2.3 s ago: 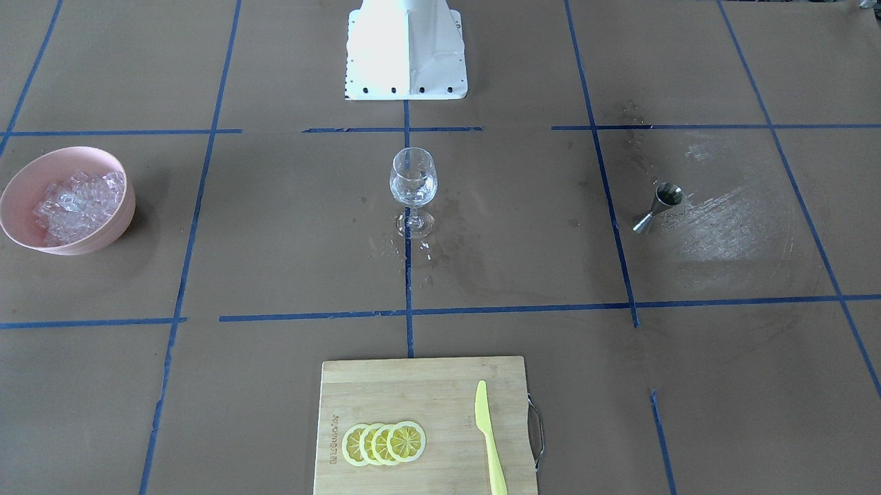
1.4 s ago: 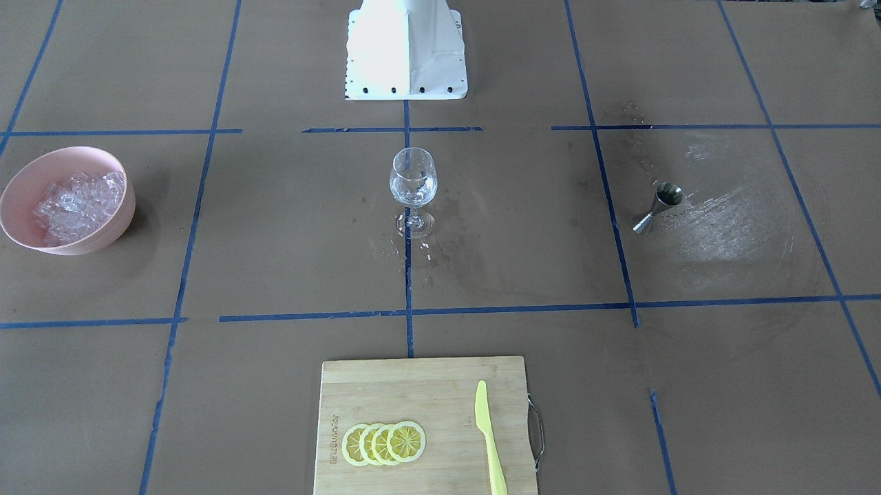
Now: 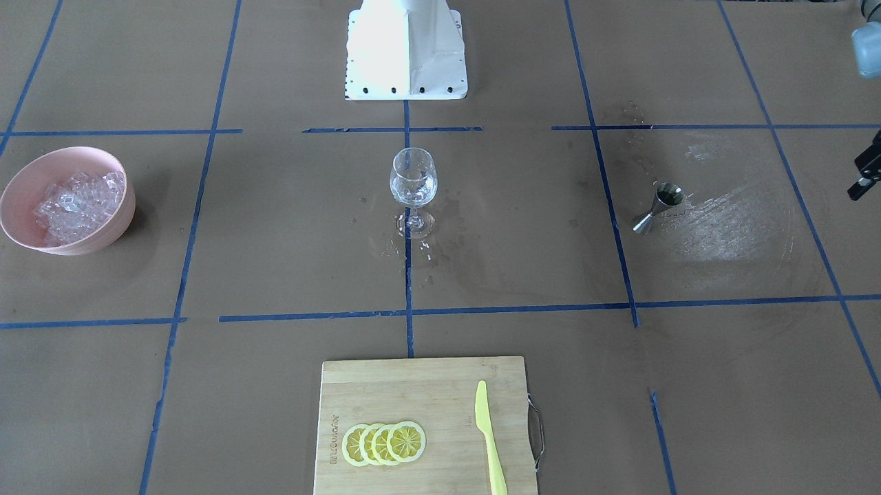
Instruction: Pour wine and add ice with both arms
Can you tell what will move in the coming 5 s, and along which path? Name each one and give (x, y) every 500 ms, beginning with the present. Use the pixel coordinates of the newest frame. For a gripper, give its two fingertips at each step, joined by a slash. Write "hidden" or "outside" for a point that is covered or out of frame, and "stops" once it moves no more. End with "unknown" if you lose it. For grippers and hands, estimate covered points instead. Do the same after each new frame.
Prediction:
robot's left gripper: outside/(853, 197) (788, 186)/(739, 172) (729, 155)/(683, 147) (681, 139)/(641, 139) (679, 160)/(641, 162) (686, 175)/(645, 177) (676, 181)/(633, 183) (667, 192)/(623, 195) (666, 198)/(624, 201) (673, 203)/(631, 207) (678, 209)/(639, 214)

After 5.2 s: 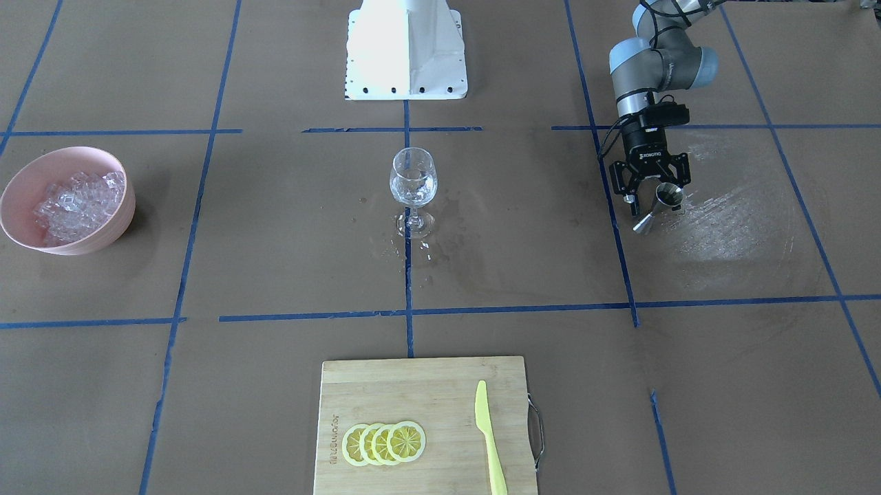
steel jigger: (658, 206) (658, 206) (658, 206) (658, 206) (652, 200) (617, 182) (581, 165) (543, 149) (502, 145) (482, 144) (471, 146)
robot's left gripper: (672, 211)/(636, 215) (672, 214)/(638, 218) (671, 216)/(641, 219) (667, 218)/(647, 220) (659, 215)/(649, 216) (630, 207)/(619, 205) (582, 178)/(570, 176) (519, 164)/(506, 160) (504, 163)/(492, 159) (489, 162)/(479, 159) (477, 164)/(468, 160)

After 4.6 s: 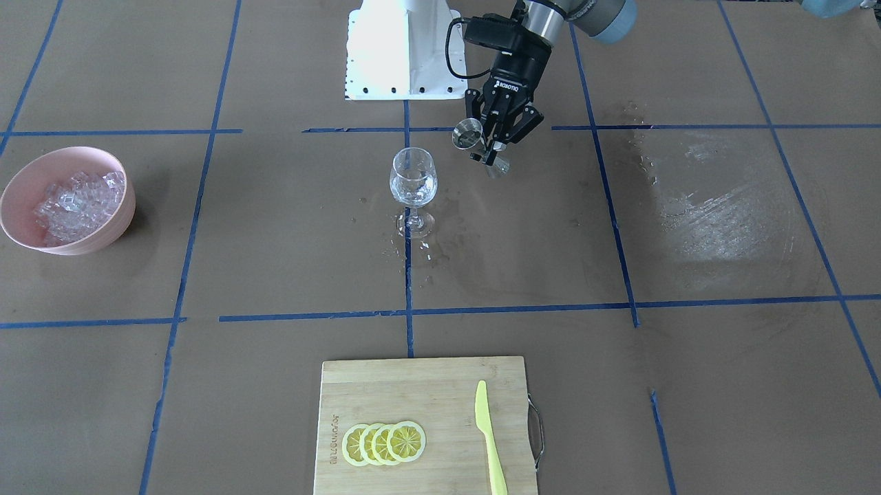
steel jigger: (478, 144) (468, 146) (463, 148) (463, 148) (461, 148) (460, 148) (458, 149) (461, 150) (480, 154) (500, 158) (522, 164)
robot's left gripper: (485, 162)/(476, 158) (473, 164)/(464, 160) (473, 162)/(466, 159) (470, 162)/(465, 159) (469, 162)/(465, 159) (466, 161)/(464, 159) (464, 162)/(464, 159) (466, 161)/(466, 159) (490, 166)/(484, 164) (511, 172)/(500, 170) (530, 178)/(518, 177)

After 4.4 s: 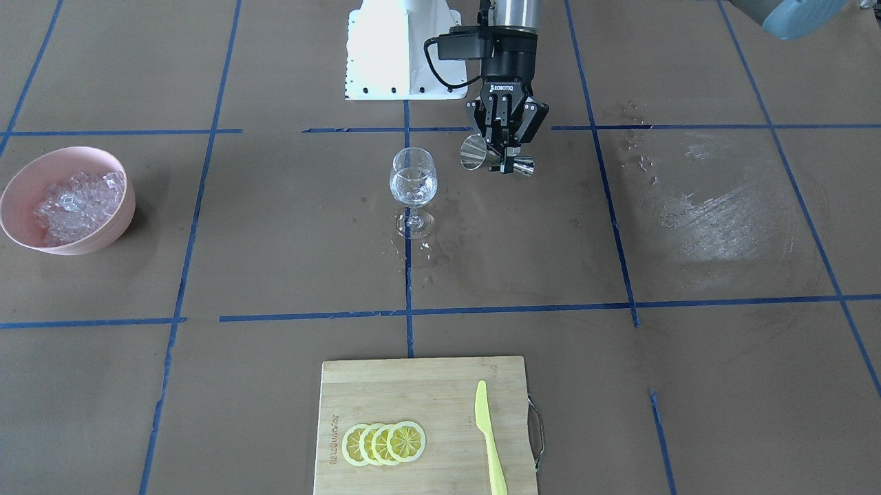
steel jigger: (494, 157) (517, 163) (541, 168) (585, 173) (628, 178) (668, 184) (675, 182) (675, 178) stops
robot's left gripper: (505, 171)/(495, 169) (526, 176)/(513, 175) (547, 183)/(534, 183) (578, 188)/(566, 188) (635, 198)/(623, 197) (672, 200)/(661, 200) (661, 194)/(650, 194) (680, 193)/(670, 194) (685, 192)/(675, 192) (678, 190)/(668, 190) (672, 189)/(662, 190)

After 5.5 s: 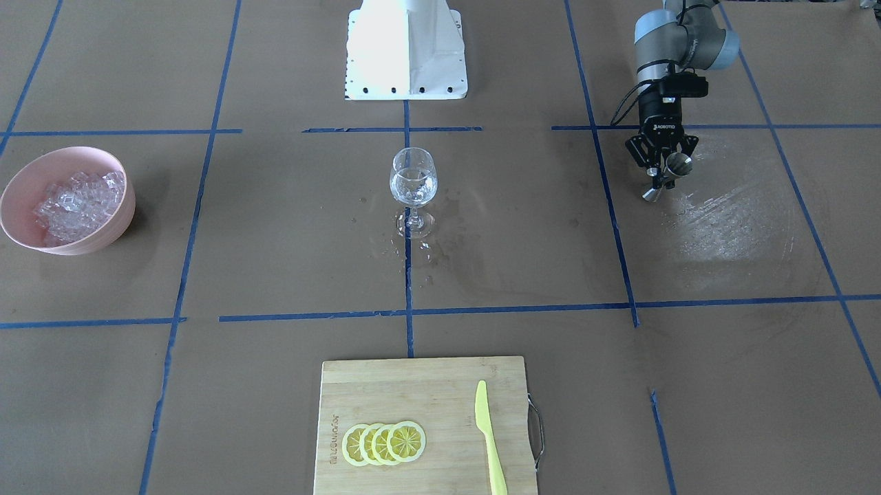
robot's left gripper: (669, 189)/(658, 189) (670, 188)/(653, 188) (673, 187)/(646, 186) (678, 180)/(634, 179) (673, 175)/(629, 172) (670, 165)/(627, 160) (686, 153)/(642, 146) (728, 155)/(683, 146) (788, 165)/(737, 155) (840, 181)/(786, 168) (857, 188)/(807, 171)
robot's right gripper: outside outside outside outside outside outside outside outside outside outside (40, 180)/outside

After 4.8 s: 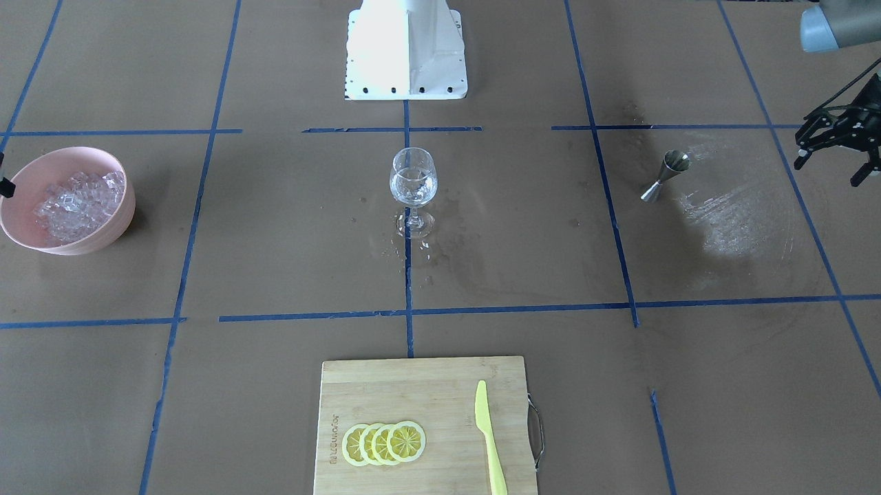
clear ice cube: (67, 195) (67, 195) (67, 195) (67, 195) (67, 195) (67, 194) (65, 189) (63, 185) (112, 172) (259, 143) (383, 118)
robot's left gripper: (851, 185)/(799, 169) (859, 195)/(813, 183) (858, 194)/(816, 189) (857, 193)/(816, 188) (861, 193)/(818, 187) (862, 193)/(819, 187) (862, 192)/(818, 187) (863, 192)/(819, 186) stops
robot's right gripper: (6, 186)/outside (69, 171)/(7, 179) (99, 157)/(42, 162) (89, 175)/(37, 177) (88, 183)/(41, 186) (96, 189)/(51, 192) (88, 194)/(61, 196) (78, 186)/(65, 188) (104, 166)/(91, 169) (275, 144)/(263, 147) (402, 110)/(390, 112)

